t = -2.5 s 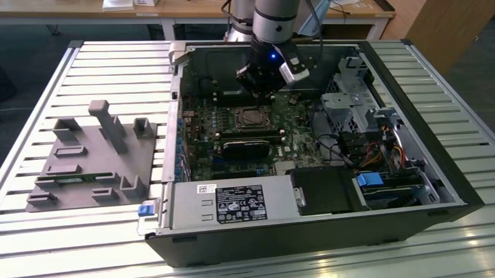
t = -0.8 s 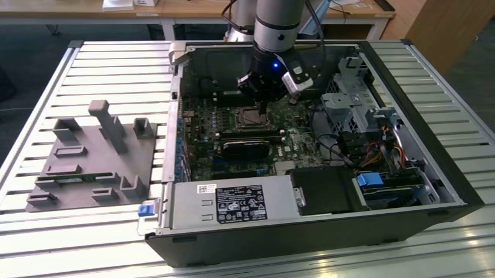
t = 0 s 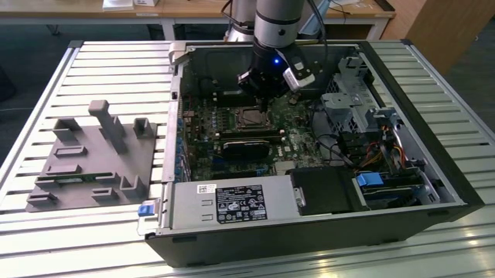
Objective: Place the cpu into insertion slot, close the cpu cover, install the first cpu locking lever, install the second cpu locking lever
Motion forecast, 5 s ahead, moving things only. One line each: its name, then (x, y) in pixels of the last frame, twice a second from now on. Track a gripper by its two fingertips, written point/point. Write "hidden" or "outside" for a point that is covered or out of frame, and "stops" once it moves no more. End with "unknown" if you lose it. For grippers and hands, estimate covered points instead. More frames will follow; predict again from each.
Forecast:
gripper: (263, 113)/(262, 113) (263, 116)/(263, 116) (264, 120)/(264, 120) (264, 118)/(263, 118) (264, 120)/(264, 120) (264, 123)/(264, 123) (264, 124)/(264, 124) (262, 126)/(262, 126) (256, 128)/(256, 128) (250, 129)/(250, 129) (248, 130)/(248, 130)

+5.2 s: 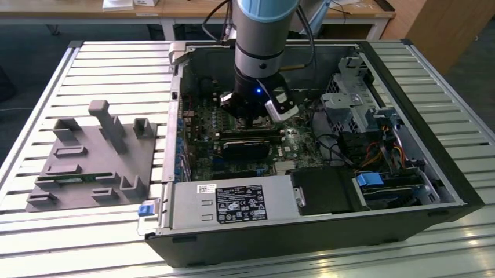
gripper: (248, 129)/(248, 129) (248, 130)/(247, 130) (246, 131)/(246, 131) (245, 132)/(244, 132) (244, 134)/(244, 134) (243, 135)/(243, 135) (241, 134)/(241, 134) stops

